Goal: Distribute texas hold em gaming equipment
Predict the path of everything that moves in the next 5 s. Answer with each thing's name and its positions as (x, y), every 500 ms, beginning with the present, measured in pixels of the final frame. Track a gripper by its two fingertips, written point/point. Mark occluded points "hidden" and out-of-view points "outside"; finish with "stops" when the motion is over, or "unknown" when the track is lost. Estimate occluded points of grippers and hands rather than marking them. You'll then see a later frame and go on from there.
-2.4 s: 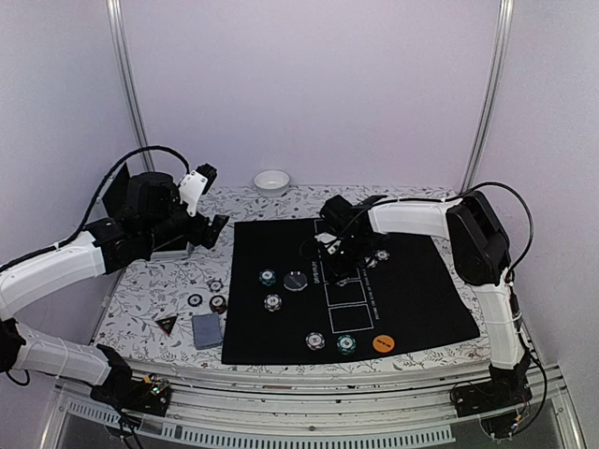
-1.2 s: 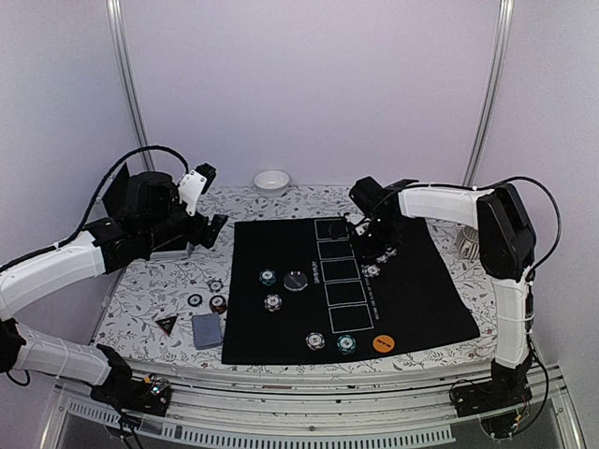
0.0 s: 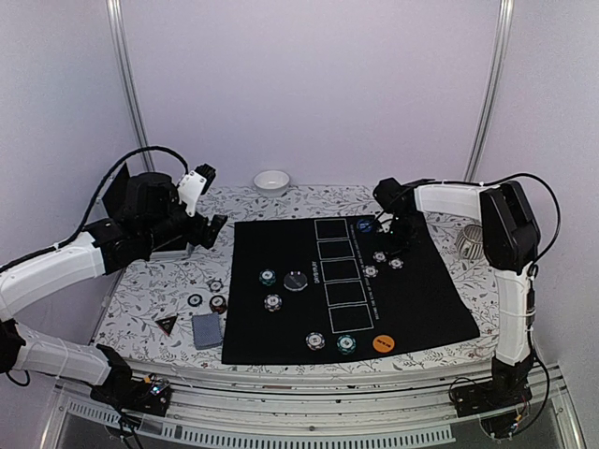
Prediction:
white and blue poker chip: (371, 271) (371, 271) (373, 270) (375, 270) (384, 267) (391, 265) stops
left gripper: (213, 243)/(226, 218) (213, 245)/(227, 220) (213, 245)/(227, 220) (213, 245)/(227, 220) (213, 245)/(227, 220) (219, 251)/(232, 226) (221, 278)/(233, 256) (217, 305)/(229, 289) (217, 311)/(225, 298) (217, 307)/(224, 295) (234, 300)/(242, 288)
right gripper: (398, 254)/(390, 244) (371, 268)/(363, 258) (379, 268)/(371, 257) (372, 271)/(364, 260) (378, 269)/(370, 259) (377, 256)/(369, 240) (371, 238)/(362, 216) (372, 240)/(363, 218) (373, 245)/(363, 224) stops

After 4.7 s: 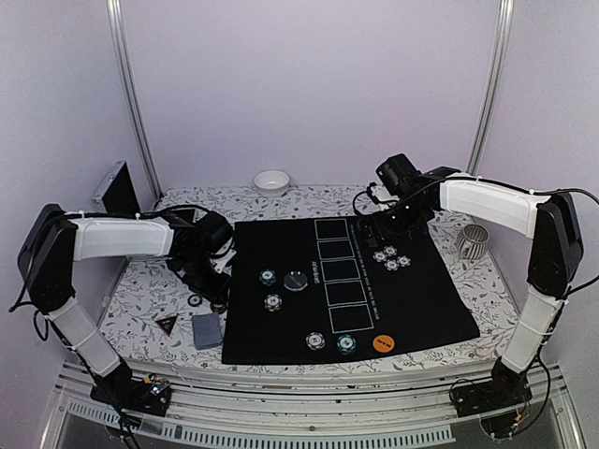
red and black chip stack: (218, 298) hidden hidden hidden hidden (256, 325) stops
left gripper: (216, 305)/(224, 293) (243, 297)/(252, 285) (256, 331)/(268, 321) (249, 334)/(264, 323) (246, 332)/(267, 320) (238, 306)/(259, 292) (224, 310)/(239, 295) (217, 311)/(227, 298) (216, 309)/(224, 297) (239, 301)/(249, 291) (291, 310)/(305, 303)
right gripper: (373, 246)/(363, 224) (374, 246)/(366, 224) (375, 246)/(367, 224) (375, 247)/(367, 225) (376, 247)/(368, 225) (377, 247)/(369, 225) (377, 247)/(369, 225) (377, 247)/(369, 225) (377, 247)/(369, 225) (380, 245)/(372, 223) (386, 240)/(378, 218)

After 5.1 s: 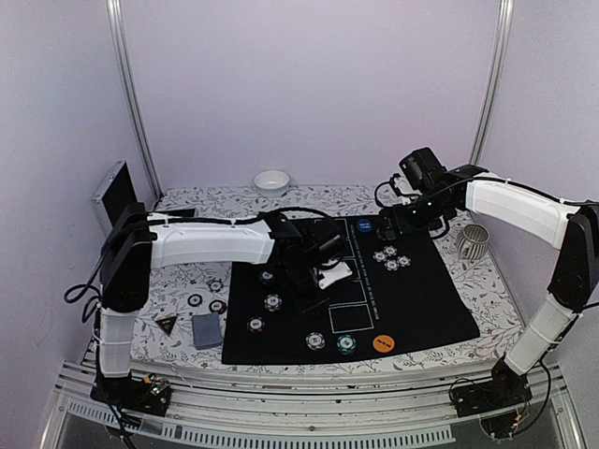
left gripper: (303, 312)/(317, 306) (312, 321)/(327, 315) (313, 323)/(331, 316) (313, 324)/(334, 315) (304, 288)/(325, 276) (241, 299)/(256, 283) (214, 312)/(228, 295) (216, 313)/(228, 299) (217, 313)/(227, 301) (217, 309)/(226, 297) (216, 306)/(225, 294)

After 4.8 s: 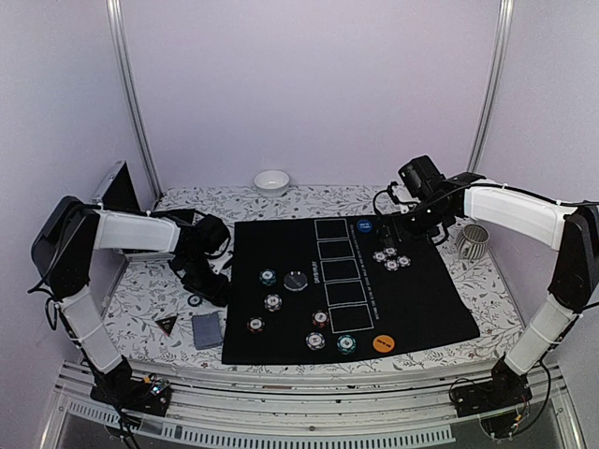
left gripper: (216, 306)/(226, 295) (215, 304)/(225, 291) (214, 301)/(224, 287) (217, 294)/(228, 277) (216, 297)/(228, 280) (212, 299)/(222, 285) (211, 296)/(219, 285) (219, 291)/(228, 280) (233, 284)/(244, 274) (240, 282)/(253, 270) (240, 286)/(255, 270)
right gripper: (388, 246)/(380, 224) (388, 246)/(380, 224) (388, 247)/(380, 224) (388, 246)/(380, 223) (388, 245)/(380, 223) (388, 245)/(380, 223) (389, 243)/(381, 221) (352, 251)/(345, 232) (290, 265)/(286, 251) (262, 272)/(260, 261) (273, 270)/(271, 259)

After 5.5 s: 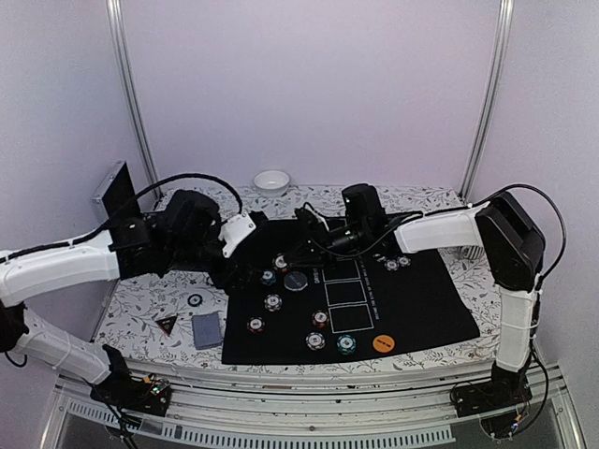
red and black chip stack: (281, 263) (285, 248) (285, 251) (285, 251) (286, 249) (289, 253) (290, 254) (308, 255) (375, 261) (398, 267) (402, 273)
left gripper: (240, 290)/(256, 270) (258, 296)/(262, 248) (280, 274)/(280, 240) (284, 269)/(283, 240) (286, 265)/(284, 234) (292, 265)/(290, 237) (294, 266)/(292, 239) (293, 267)/(289, 236) stops
right gripper: (285, 268)/(283, 257) (289, 252)/(287, 242) (289, 255)/(287, 245) (290, 255)/(288, 245) (290, 254)/(288, 244) (293, 256)/(291, 246) (294, 257)/(292, 248) (312, 258)/(310, 249) (379, 265)/(376, 255) (402, 271)/(399, 262) (406, 276)/(403, 267)

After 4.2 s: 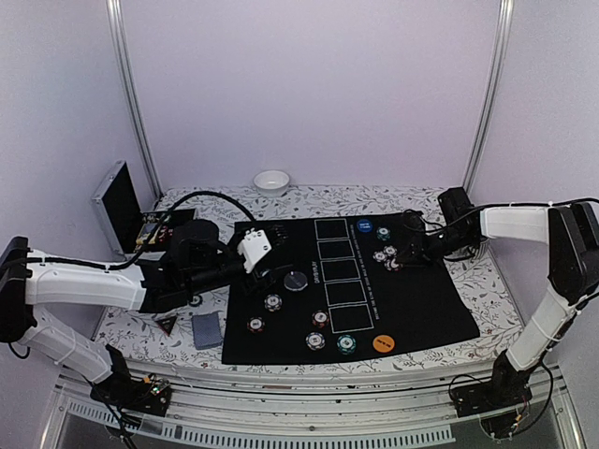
red and black chip stack: (395, 264) (399, 269) (403, 275) (407, 277) stops
left gripper: (291, 268)/(285, 233) (291, 268)/(285, 233) (291, 268)/(285, 233) (291, 268)/(285, 233) (291, 268)/(285, 233) (266, 266)/(271, 237) (233, 278)/(244, 251) (222, 303)/(227, 274) (221, 325)/(222, 298) (226, 336)/(225, 312) (224, 339)/(223, 314)
right gripper: (399, 268)/(396, 258) (403, 273)/(400, 264) (408, 278)/(404, 269) (412, 280)/(408, 271) (411, 271)/(404, 255) (412, 242)/(404, 219) (413, 210)/(405, 188) (413, 201)/(402, 181) (412, 208)/(400, 187) (412, 214)/(397, 194) (412, 214)/(397, 195)

